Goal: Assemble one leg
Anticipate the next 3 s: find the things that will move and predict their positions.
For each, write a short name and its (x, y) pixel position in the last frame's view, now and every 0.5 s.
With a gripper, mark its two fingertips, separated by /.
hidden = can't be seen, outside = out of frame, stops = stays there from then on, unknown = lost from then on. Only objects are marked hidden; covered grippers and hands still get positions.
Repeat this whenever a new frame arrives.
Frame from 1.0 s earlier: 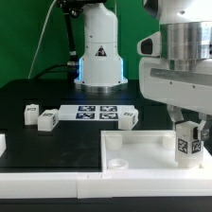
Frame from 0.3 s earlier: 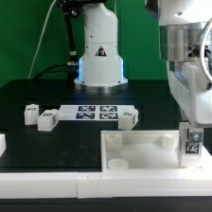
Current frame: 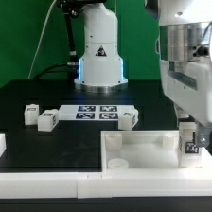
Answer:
white table leg with tags: (190, 146) (191, 146) (191, 146) (190, 146) (190, 146) (178, 145) (177, 145)
white square tabletop: (151, 156) (151, 156) (151, 156) (151, 155) (150, 155) (144, 152) (143, 153)
robot gripper: (184, 129)/(201, 147) (175, 132)/(210, 143) (168, 136)/(210, 137) (172, 136)/(208, 138) (177, 137)/(204, 138) (165, 134)/(192, 139) (155, 133)/(199, 142)

